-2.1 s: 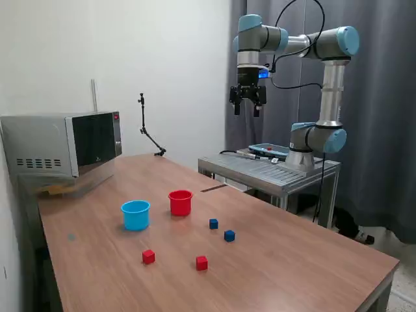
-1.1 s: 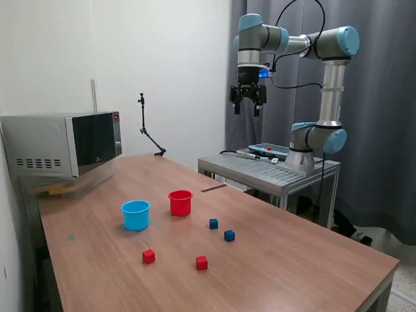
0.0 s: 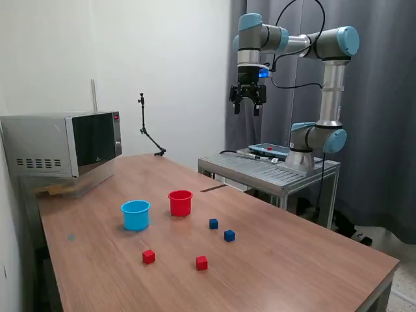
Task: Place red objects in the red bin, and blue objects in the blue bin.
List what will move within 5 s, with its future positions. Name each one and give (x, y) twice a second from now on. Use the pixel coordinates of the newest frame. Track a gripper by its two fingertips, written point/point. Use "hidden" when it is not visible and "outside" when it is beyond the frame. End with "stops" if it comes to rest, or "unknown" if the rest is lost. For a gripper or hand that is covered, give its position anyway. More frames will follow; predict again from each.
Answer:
gripper: (238, 114)/(256, 116) (235, 113)/(253, 114) (235, 113)/(252, 115) (235, 113)/(252, 115) (235, 113)/(252, 115) (233, 121)/(250, 122) (226, 142)/(241, 143) (228, 164)/(242, 168) (226, 177)/(237, 182) (227, 193)/(238, 201) (225, 207)/(239, 212)

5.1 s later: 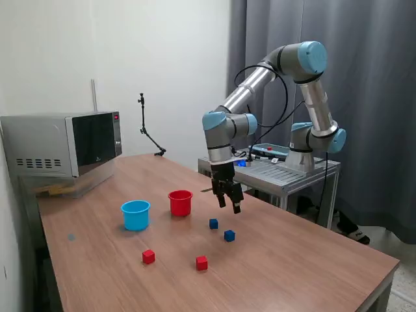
small blue cube: (213, 224) (213, 224) (213, 224) (213, 224) (213, 224) (213, 224) (213, 224) (213, 224) (214, 224) (209, 216) (202, 202)
gripper: (223, 207)/(237, 213) (214, 207)/(225, 213) (209, 215)/(218, 224) (207, 214)/(214, 224) (212, 216)/(220, 227) (215, 218)/(224, 228) (214, 217)/(223, 228) (213, 216)/(221, 227) (214, 217)/(222, 228) (218, 225)/(218, 225) (215, 220)/(215, 220)

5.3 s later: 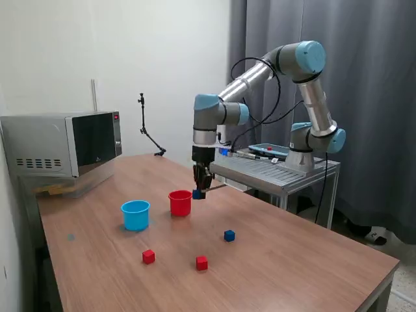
small blue cube: (197, 194) (170, 174) (153, 187) (144, 192) (139, 196) (137, 201) (138, 206) hidden hidden hidden hidden
gripper: (202, 199)/(202, 199) (174, 178)/(174, 178) (158, 190)/(158, 190) (148, 194)/(148, 194) (143, 199)/(143, 199) (141, 203)/(141, 203) (141, 204)/(141, 204) (140, 196)/(145, 205) (165, 187)/(173, 196) (214, 195)/(222, 207) (239, 210)/(251, 223)

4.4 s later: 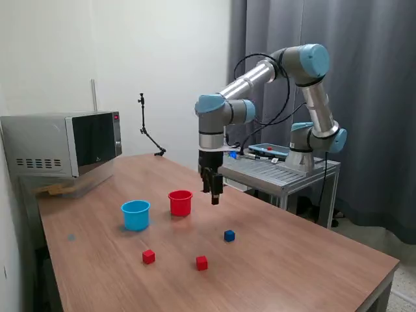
gripper: (206, 193)/(214, 203) (236, 208)/(247, 221) (239, 214)/(255, 225) (234, 220)/(252, 231) (233, 227)/(250, 238) (228, 227)/(244, 238) (223, 227)/(239, 238) (225, 228)/(240, 240) (224, 228)/(240, 240) (224, 228)/(240, 240) (228, 233)/(235, 238)

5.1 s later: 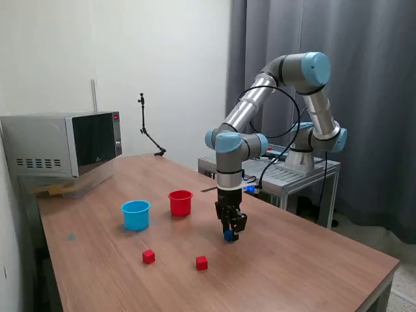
small blue cube: (229, 235) (228, 236) (200, 201) (174, 192) (158, 190) (152, 194) (146, 198) (143, 198) (140, 198) (138, 199) hidden
gripper: (231, 237)/(231, 237) (230, 236)/(230, 236) (201, 203)/(201, 203) (175, 194)/(175, 194) (159, 192)/(159, 192) (146, 189)/(146, 189) (145, 200)/(145, 200) (144, 201)/(144, 201) (142, 200)/(142, 200) (139, 200)/(139, 200) (139, 195)/(145, 204)

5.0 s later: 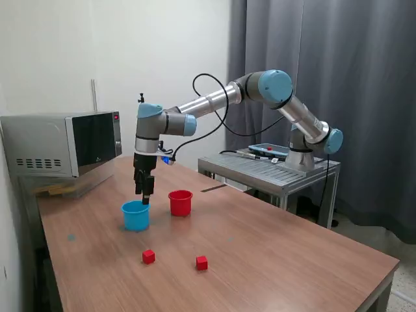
gripper: (139, 195)/(145, 204) (162, 201)/(170, 212) (177, 205)/(193, 216) (167, 213)/(186, 221) (156, 220)/(173, 229) (154, 229)/(171, 240) (159, 243)/(177, 254) (153, 242)/(170, 254) (146, 243)/(162, 254) (140, 241)/(156, 253) (142, 247)/(158, 259)

